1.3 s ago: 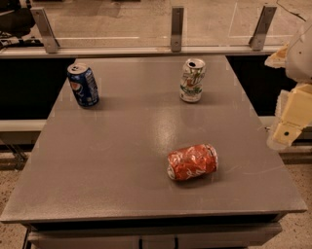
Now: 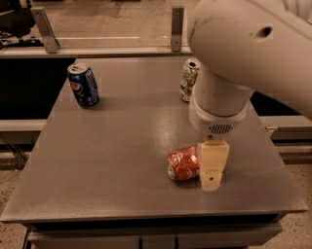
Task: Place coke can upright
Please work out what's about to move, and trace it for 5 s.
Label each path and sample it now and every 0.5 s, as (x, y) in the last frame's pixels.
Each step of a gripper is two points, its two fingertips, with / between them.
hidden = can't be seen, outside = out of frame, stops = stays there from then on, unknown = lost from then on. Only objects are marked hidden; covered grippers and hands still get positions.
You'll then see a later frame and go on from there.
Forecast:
red Coke can: (193, 162) (193, 162) (193, 162) (193, 162) (193, 162) (193, 163) (193, 164) (195, 162) (201, 154) (203, 149) (206, 150)
robot gripper: (210, 188)/(196, 103) (204, 197)/(189, 114) (201, 202)/(181, 120) (198, 206)/(174, 124) (196, 208)/(173, 127) (190, 196)/(175, 138) (184, 184)/(175, 149) (185, 181)/(175, 145) (192, 171)/(182, 136) (195, 164)/(186, 131) (197, 161)/(191, 131)

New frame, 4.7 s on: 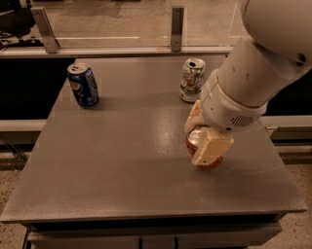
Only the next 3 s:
red Coke can: (204, 148) (208, 150) (209, 151) (209, 152) (210, 153) (216, 154) (216, 154)
robot gripper: (195, 162)/(188, 129) (198, 161)/(193, 131) (199, 161)/(194, 132) (199, 162)/(194, 133) (200, 167)/(194, 133) (220, 189)/(200, 102) (231, 185)/(207, 97)

